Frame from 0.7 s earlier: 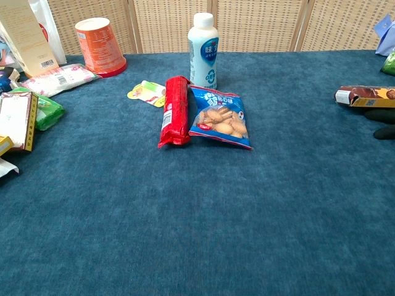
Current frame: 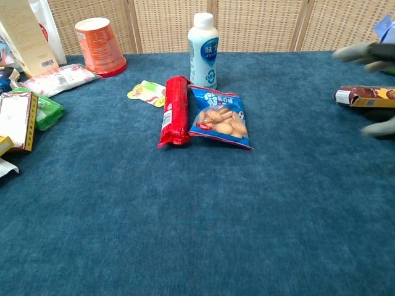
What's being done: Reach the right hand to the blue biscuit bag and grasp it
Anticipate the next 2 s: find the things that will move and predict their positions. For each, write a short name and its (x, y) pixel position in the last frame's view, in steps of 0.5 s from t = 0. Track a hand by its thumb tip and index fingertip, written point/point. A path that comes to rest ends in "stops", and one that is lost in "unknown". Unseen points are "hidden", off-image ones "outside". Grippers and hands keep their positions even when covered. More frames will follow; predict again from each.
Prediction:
five-fingered robot hand: (362, 131)/(333, 55) (284, 136)/(264, 73) (222, 139)/(211, 86) (212, 142)/(203, 87) (207, 136)/(205, 105)

